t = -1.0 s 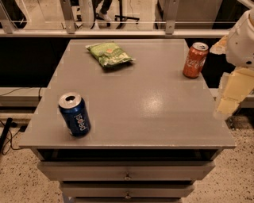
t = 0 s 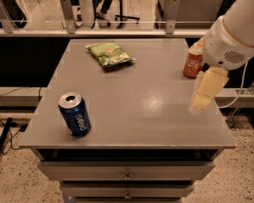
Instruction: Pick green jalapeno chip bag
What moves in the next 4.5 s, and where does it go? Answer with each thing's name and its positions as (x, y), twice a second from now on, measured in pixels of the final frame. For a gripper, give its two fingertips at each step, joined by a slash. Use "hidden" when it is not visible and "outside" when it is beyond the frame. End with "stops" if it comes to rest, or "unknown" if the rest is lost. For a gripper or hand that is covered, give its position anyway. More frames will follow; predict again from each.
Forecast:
green jalapeno chip bag: (110, 54) (110, 54) (110, 54) (110, 54) (110, 54) (110, 54) (108, 55) (106, 54) (104, 51) (100, 46)
robot gripper: (194, 112)/(190, 51) (154, 97)/(154, 46) (137, 91)/(143, 42) (128, 85)/(138, 41) (109, 73)/(124, 41) (94, 63)/(113, 41) (94, 60)/(109, 46) (98, 57)/(107, 49) (104, 50)/(106, 47) (100, 44)/(102, 42)

